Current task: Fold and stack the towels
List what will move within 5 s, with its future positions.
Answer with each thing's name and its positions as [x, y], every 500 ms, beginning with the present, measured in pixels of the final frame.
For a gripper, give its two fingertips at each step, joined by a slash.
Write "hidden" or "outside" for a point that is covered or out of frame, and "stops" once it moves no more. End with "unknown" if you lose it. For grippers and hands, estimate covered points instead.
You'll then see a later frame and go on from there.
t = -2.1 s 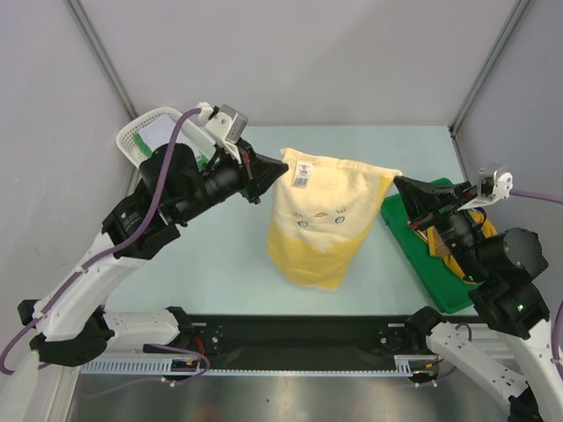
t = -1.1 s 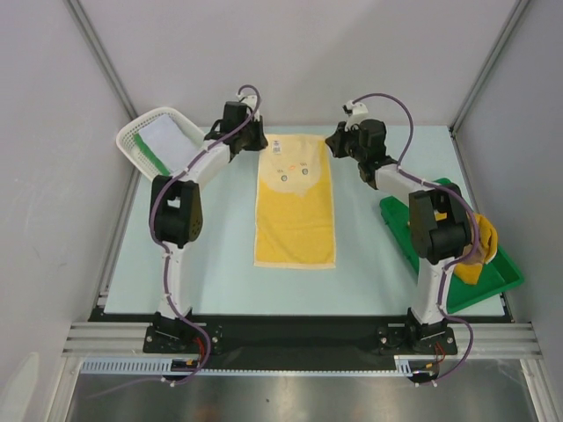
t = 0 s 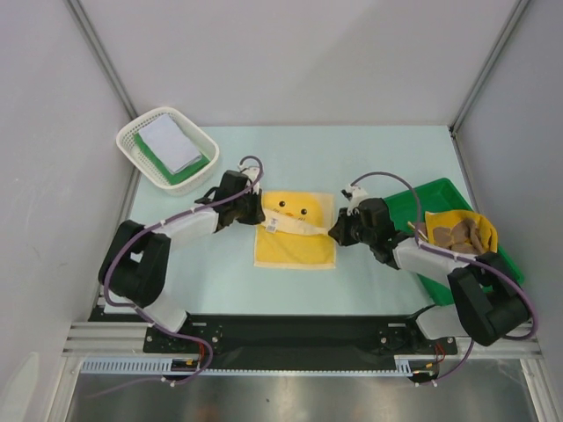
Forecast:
robot's left gripper: [264, 218]/[264, 218] [248, 233]/[268, 233] [251, 233]/[265, 232] [259, 239]/[259, 239] [255, 242]/[260, 242] [257, 243]/[257, 243] [258, 242]/[258, 242] [262, 233]/[262, 233] [264, 236]/[264, 236] stops
robot's right gripper: [330, 232]/[330, 232] [331, 240]/[339, 241] [329, 248]/[336, 251] [329, 246]/[335, 249] [328, 245]/[334, 247] [331, 247]/[331, 247] [333, 244]/[333, 244] [334, 233]/[335, 234] [337, 241]/[337, 241] stops

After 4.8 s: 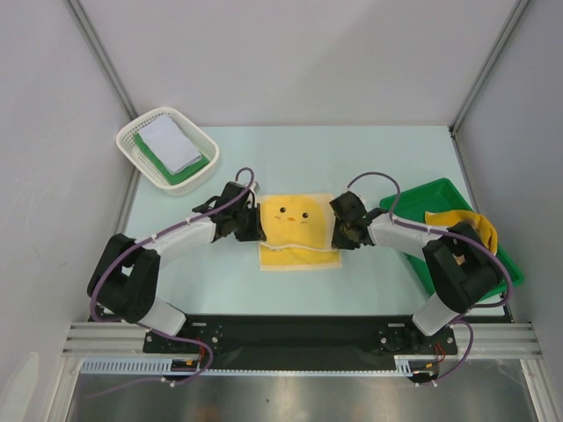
robot's left gripper: [265, 238]/[265, 238] [264, 238]/[264, 238] [263, 234]/[263, 234] [264, 263]/[264, 263] [265, 253]/[265, 253] [264, 272]/[264, 272] [251, 260]/[265, 259] [254, 221]/[265, 220] [249, 202]/[262, 200] [251, 207]/[262, 212] [250, 201]/[259, 206]
robot's right gripper: [335, 245]/[338, 245] [337, 244]/[337, 244] [337, 231]/[337, 231] [342, 255]/[342, 255] [341, 249]/[341, 249] [344, 263]/[344, 263] [342, 256]/[350, 257] [321, 211]/[325, 211] [322, 201]/[327, 201] [330, 206]/[336, 204] [330, 206]/[333, 205]

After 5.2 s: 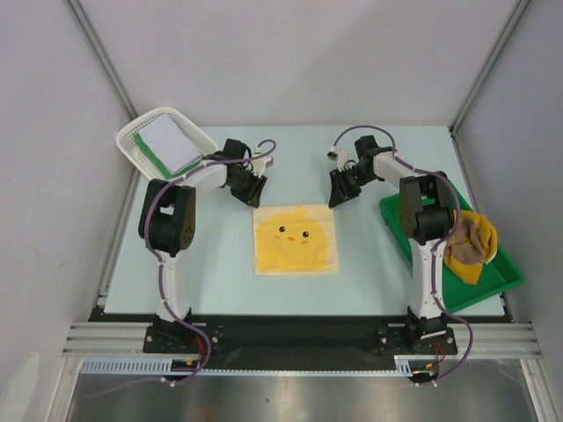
yellow chick towel: [296, 240] [296, 240] [296, 240] [295, 235] [295, 228] [295, 222] [304, 159] [304, 210] [303, 228] [299, 218] [299, 221]
robot's left gripper: [251, 202]/[258, 206] [249, 205]/[257, 210] [253, 205]/[258, 209] [258, 208]/[260, 210] [258, 210]/[258, 210] [260, 186]/[260, 186] [260, 153]/[260, 153] [260, 186]/[260, 186] [265, 193]/[265, 193] [264, 185]/[264, 185] [263, 190]/[263, 190]
robot's right gripper: [331, 206]/[333, 205] [329, 205]/[332, 204] [328, 205]/[331, 204] [329, 205]/[331, 204] [329, 205]/[330, 205] [335, 188]/[335, 188] [351, 140]/[351, 140] [354, 179]/[354, 179] [339, 195]/[339, 195] [338, 184]/[338, 184] [342, 194]/[342, 194]

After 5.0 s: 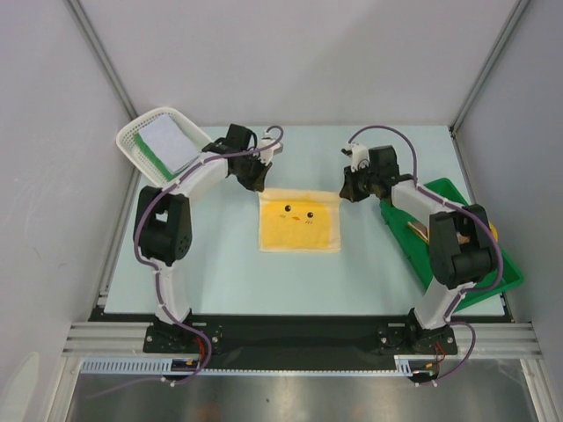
yellow chick towel: [299, 221] [299, 227] [299, 232] [300, 234] [300, 234] [300, 234] [300, 235] [301, 236] [300, 236] [300, 236] [295, 235]
robot's left gripper: [263, 190]/[263, 190] [263, 212]/[263, 212] [261, 233]/[261, 233] [260, 240]/[264, 244] [263, 216]/[269, 219] [260, 239]/[267, 240] [255, 243]/[265, 243] [252, 245]/[259, 245] [252, 230]/[265, 229] [258, 236]/[268, 235] [263, 235]/[263, 235]
robot's right gripper: [342, 194]/[342, 194] [342, 215]/[342, 215] [340, 234]/[340, 234] [341, 240]/[344, 240] [335, 226]/[337, 226] [329, 245]/[333, 245] [336, 236]/[344, 237] [339, 249]/[343, 250] [335, 240]/[356, 243] [336, 240]/[361, 243] [336, 238]/[361, 240]

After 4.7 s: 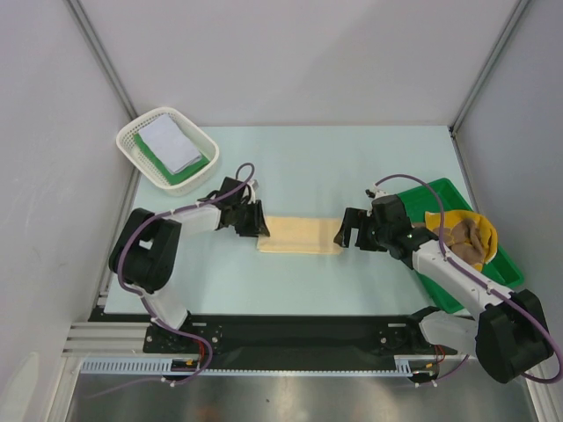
yellow chick towel: [300, 236] [284, 234] [240, 201] [201, 171] [181, 158] [174, 149] stops
brown and yellow towel: [459, 242] [459, 242] [459, 242] [459, 242] [459, 242] [459, 242] [459, 242] [459, 242] [459, 242] [444, 213] [386, 191]
robot's left gripper: [262, 236]/[269, 235] [249, 229]/[249, 229] [202, 191]/[202, 191] [167, 146]/[167, 146] [153, 130]/[153, 130] [154, 118]/[154, 118] [140, 122]/[158, 131] [203, 123]/[234, 128] [213, 170]/[242, 171] [223, 185]/[250, 184] [207, 181]/[236, 179]
robot's right gripper: [336, 239]/[361, 242] [337, 236]/[362, 238] [334, 231]/[359, 232] [327, 226]/[352, 227] [327, 221]/[351, 221] [325, 221]/[349, 222] [324, 221]/[348, 222] [363, 172]/[392, 181] [438, 202]/[460, 220] [446, 230]/[446, 230] [396, 125]/[396, 125]

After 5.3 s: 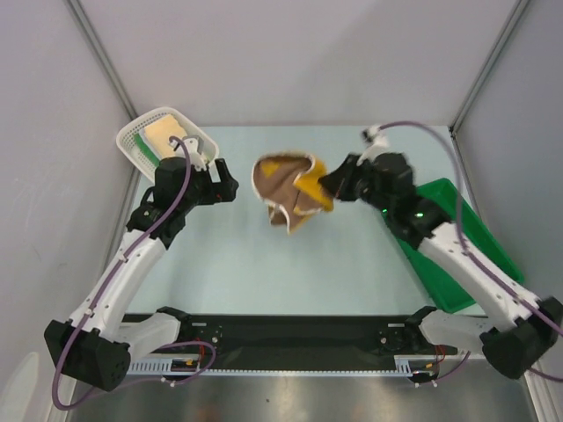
brown and yellow towel: [290, 188] [298, 244] [298, 244] [298, 244] [297, 244] [302, 242] [306, 241] [308, 241] stops
robot's left gripper: [207, 185]/[236, 183] [232, 214]/[257, 214] [254, 250]/[270, 248] [240, 246]/[255, 239] [240, 245]/[255, 238] [243, 245]/[260, 241] [246, 243]/[263, 240] [297, 250]/[310, 260] [310, 238]/[322, 255] [332, 234]/[336, 254] [329, 242]/[330, 257]
robot's right gripper: [321, 179]/[321, 179] [307, 221]/[330, 221] [314, 242]/[322, 240] [289, 263]/[296, 257] [289, 259]/[296, 251] [301, 245]/[301, 245] [341, 203]/[341, 203] [348, 206]/[348, 206] [355, 212]/[355, 212] [356, 209]/[356, 209] [359, 210]/[359, 210]

